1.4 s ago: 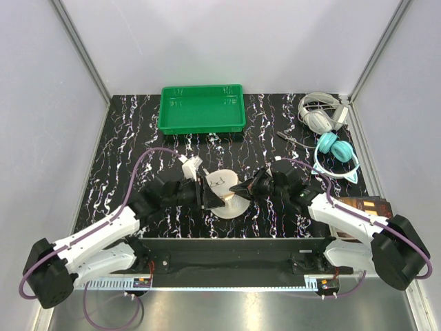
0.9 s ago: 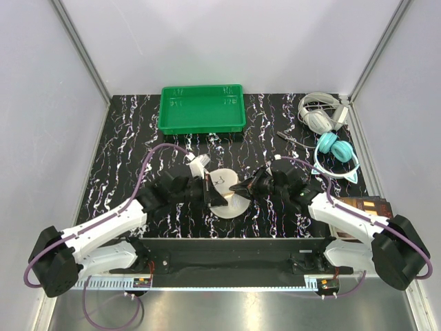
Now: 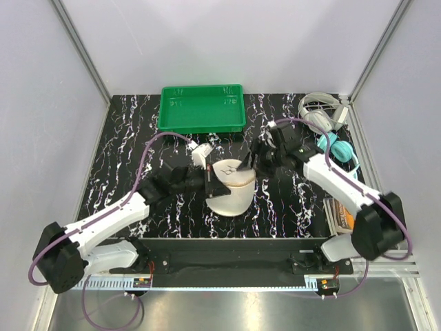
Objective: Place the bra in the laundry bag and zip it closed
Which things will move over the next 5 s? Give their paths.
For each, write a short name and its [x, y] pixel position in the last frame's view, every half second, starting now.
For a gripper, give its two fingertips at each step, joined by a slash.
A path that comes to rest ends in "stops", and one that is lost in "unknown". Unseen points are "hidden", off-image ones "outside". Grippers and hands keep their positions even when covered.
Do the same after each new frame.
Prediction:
white mesh laundry bag: [231, 188] [236, 195] [241, 199] [242, 200] [228, 188] [224, 188] [230, 192] [231, 192] [230, 192] [231, 189] [235, 189]
robot's left gripper: [230, 191]/[230, 191] [242, 199]/[242, 199] [254, 209]/[254, 209] [252, 206]/[252, 206] [206, 191]/[206, 191] [232, 199]/[232, 199] [246, 200]/[246, 200] [246, 202]/[246, 202] [246, 202]/[246, 202] [222, 190]/[222, 190] [208, 186]/[217, 188]
robot's right gripper: [238, 169]/[251, 175] [259, 193]/[274, 203] [257, 191]/[261, 202] [256, 196]/[256, 196] [244, 182]/[244, 182] [246, 178]/[258, 184] [251, 195]/[260, 205] [246, 188]/[251, 198] [246, 192]/[246, 192] [244, 188]/[244, 188] [254, 178]/[271, 189]

